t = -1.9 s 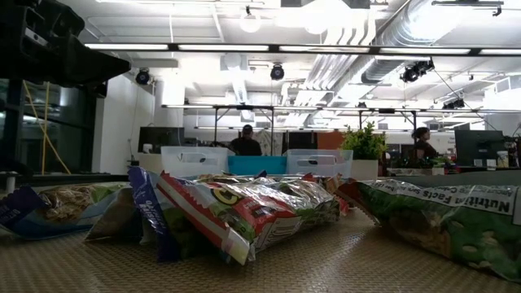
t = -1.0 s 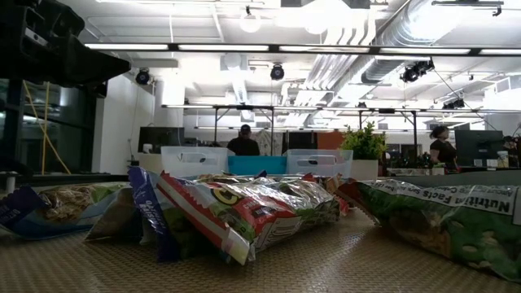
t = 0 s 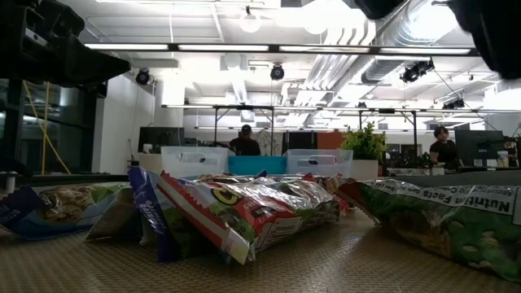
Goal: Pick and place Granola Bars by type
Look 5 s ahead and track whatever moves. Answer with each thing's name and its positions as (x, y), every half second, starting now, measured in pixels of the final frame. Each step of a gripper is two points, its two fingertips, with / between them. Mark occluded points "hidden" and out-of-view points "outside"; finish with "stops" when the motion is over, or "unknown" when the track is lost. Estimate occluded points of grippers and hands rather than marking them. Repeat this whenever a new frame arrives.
red and green granola bar: (452, 223) (452, 223) (452, 223) (452, 223) (452, 223) (452, 223) (451, 223) (448, 218) (436, 198) (374, 85) hidden
right gripper: (511, 77)/(494, 70) (452, 107)/(460, 100) (431, 127)/(454, 127) (420, 145)/(456, 154) (408, 171)/(454, 182) (396, 218)/(440, 206) (405, 227)/(437, 213) (404, 227)/(423, 216) (378, 203)/(399, 195) (262, 98)/(289, 98) outside

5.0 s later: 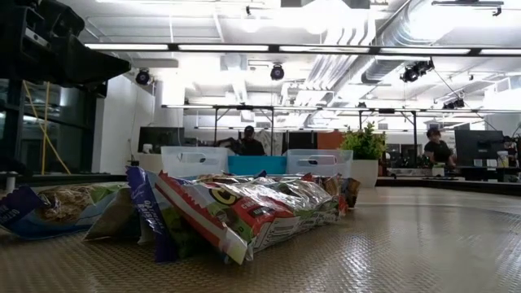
red and green granola bar: hidden hidden hidden hidden hidden (309, 22) (304, 27) (296, 35) (286, 47) (298, 50) (296, 53)
right gripper: outside outside outside outside outside (310, 3)/(319, 3) (306, 8)/(315, 8) (299, 15)/(308, 15) (287, 28)/(297, 28) (296, 32)/(305, 32) (297, 36)/(306, 35)

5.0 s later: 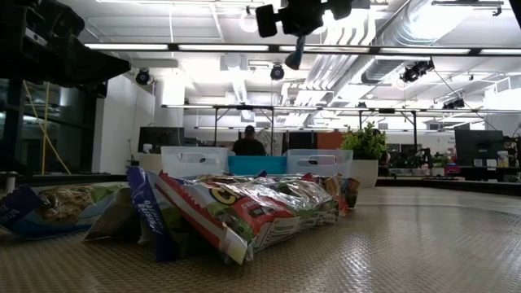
red and green granola bar: (296, 54) (267, 61) (241, 88) (286, 123) (320, 141) (327, 162) hidden hidden hidden hidden hidden
right gripper: (297, 36)/(306, 35) (273, 45)/(282, 45) (246, 77)/(254, 79) (284, 116)/(294, 117) (313, 137)/(323, 136) (321, 155)/(329, 154) (305, 140)/(313, 141) (284, 52)/(290, 67) (278, 41)/(291, 47) (285, 114)/(327, 127) (271, 130)/(327, 146)

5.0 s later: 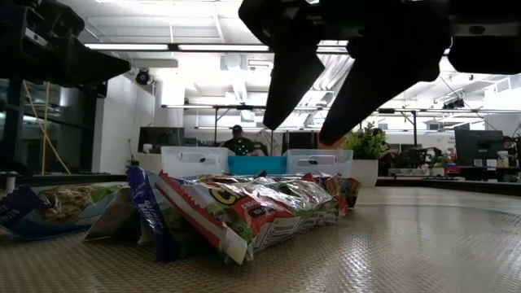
red Chewy granola bar: (252, 212) (252, 212) (252, 213) (249, 212) (248, 153) (248, 80) hidden hidden hidden hidden hidden
right gripper: (270, 128)/(326, 143) (280, 160)/(350, 181) (280, 184)/(346, 214) (284, 208)/(326, 231) (281, 173)/(314, 191) (275, 122)/(303, 136) outside outside outside outside outside

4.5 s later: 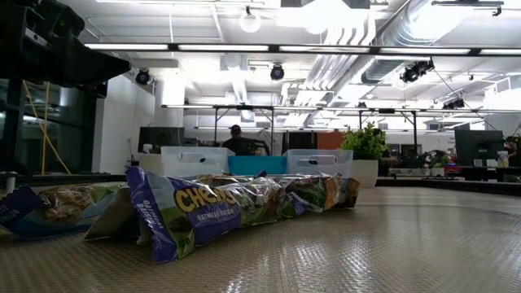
red Chewy granola bar: hidden hidden hidden (309, 102) (310, 129) (314, 140) (317, 152) (317, 168) hidden hidden hidden
right gripper: outside outside outside (308, 103)/(319, 104) (307, 132)/(317, 133) (309, 145)/(319, 145) (312, 146)/(322, 146) (308, 144)/(320, 146) (300, 138)/(314, 143) (269, 110)/(282, 114) (259, 102)/(269, 111)

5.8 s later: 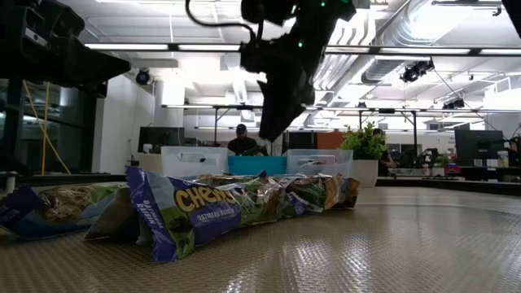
brown granola bar: hidden hidden hidden hidden hidden hidden (247, 177) (223, 124) (201, 46) (207, 11) (227, 23)
right gripper: (261, 136)/(270, 142) (258, 159)/(268, 165) (258, 175)/(268, 182) (262, 182)/(271, 188) (266, 188)/(274, 193) (270, 192)/(276, 195) (268, 183)/(273, 186) (233, 129)/(239, 133) (202, 49)/(209, 52) (205, 9)/(213, 12) (224, 23)/(232, 25)

